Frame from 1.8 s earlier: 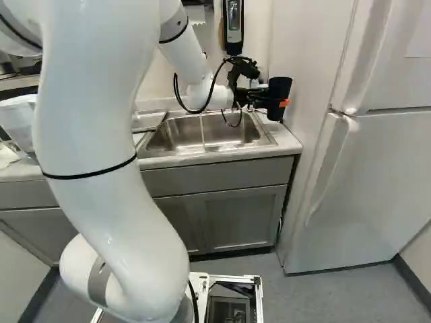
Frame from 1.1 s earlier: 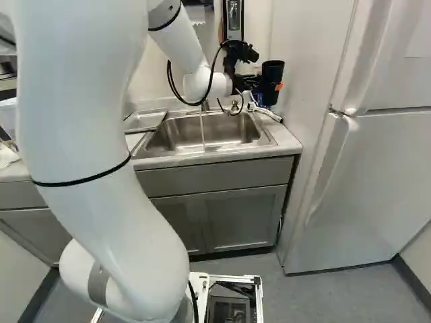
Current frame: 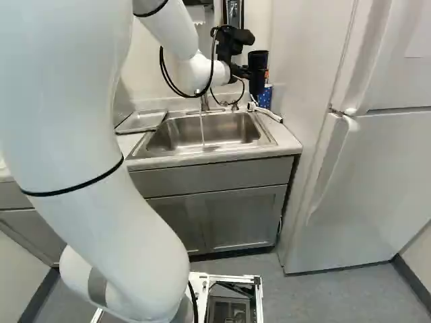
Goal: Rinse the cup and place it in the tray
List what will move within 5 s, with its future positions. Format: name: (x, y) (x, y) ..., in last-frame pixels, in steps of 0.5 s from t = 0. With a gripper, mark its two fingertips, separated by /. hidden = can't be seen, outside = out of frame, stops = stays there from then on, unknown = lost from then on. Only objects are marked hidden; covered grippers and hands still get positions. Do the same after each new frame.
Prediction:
dark blue cup: (257, 72) (254, 73) (252, 76) (251, 79) (250, 82) (250, 85) (251, 86) (251, 85) (250, 85) stops
black gripper with orange tips: (267, 73)/(257, 71) (264, 75)/(252, 72) (262, 76)/(249, 74) (260, 79)/(247, 77) (259, 81)/(245, 80) (259, 83)/(245, 83) (260, 85)/(245, 83) (260, 84)/(244, 83) (258, 83)/(243, 83) stops

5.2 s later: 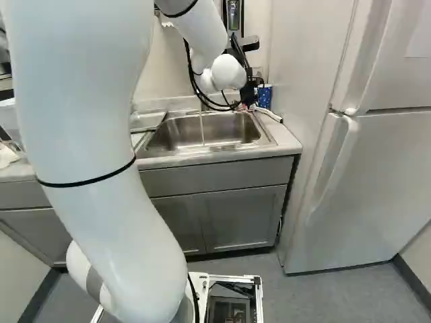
dark blue cup: (246, 87) (240, 93) (234, 99) (229, 107) (222, 114) (214, 117) (206, 117) stops
black gripper with orange tips: (255, 84)/(239, 85) (249, 90)/(232, 91) (242, 96)/(226, 98) (237, 104)/(221, 105) (230, 110)/(215, 112) (222, 114)/(206, 115) (214, 114)/(199, 115) stops

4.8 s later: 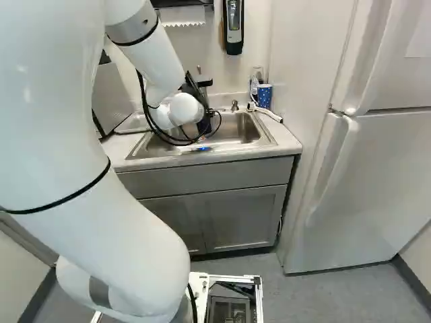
dark blue cup: (203, 116) (203, 116) (203, 116) (202, 116) (201, 116) (201, 116) (200, 116) (200, 116) (199, 117) (192, 117) (184, 117)
black gripper with orange tips: (211, 113)/(196, 114) (211, 113)/(196, 114) (211, 113)/(195, 114) (210, 113)/(195, 114) (209, 113)/(194, 114) (209, 113)/(193, 114) (209, 113)/(193, 114) (208, 113)/(193, 114) (207, 113)/(191, 115) (201, 114)/(185, 115) (193, 113)/(177, 115)

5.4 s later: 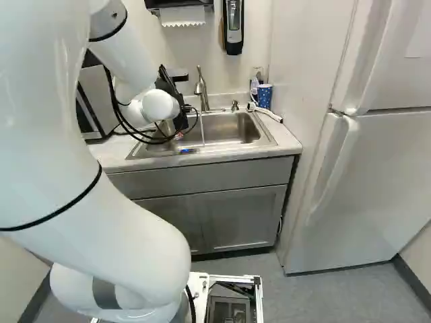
dark blue cup: (179, 112) (176, 105) (173, 97) (172, 94) (172, 94) (172, 94) (173, 93) stops
black gripper with orange tips: (188, 109)/(172, 110) (185, 101)/(169, 103) (182, 94)/(166, 96) (181, 91)/(165, 92) (181, 94)/(166, 92) (181, 95)/(166, 89) (181, 96)/(168, 85) (179, 97)/(171, 83) (178, 97)/(173, 82) (176, 98)/(175, 81) (174, 97)/(177, 81)

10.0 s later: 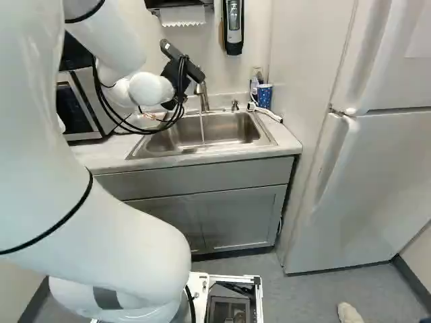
dark blue cup: (176, 91) (176, 92) (176, 92) (175, 91) (170, 91) (161, 90) (152, 90) (145, 93) (143, 96) (144, 101) (145, 104)
black gripper with orange tips: (183, 94)/(170, 85) (185, 92)/(169, 87) (185, 91)/(168, 89) (184, 89)/(168, 90) (179, 88)/(163, 90) (170, 88)/(154, 89) (161, 87)/(145, 89) (154, 91)/(139, 92) (152, 94)/(136, 95) (153, 98)/(137, 99) (154, 100)/(138, 102)

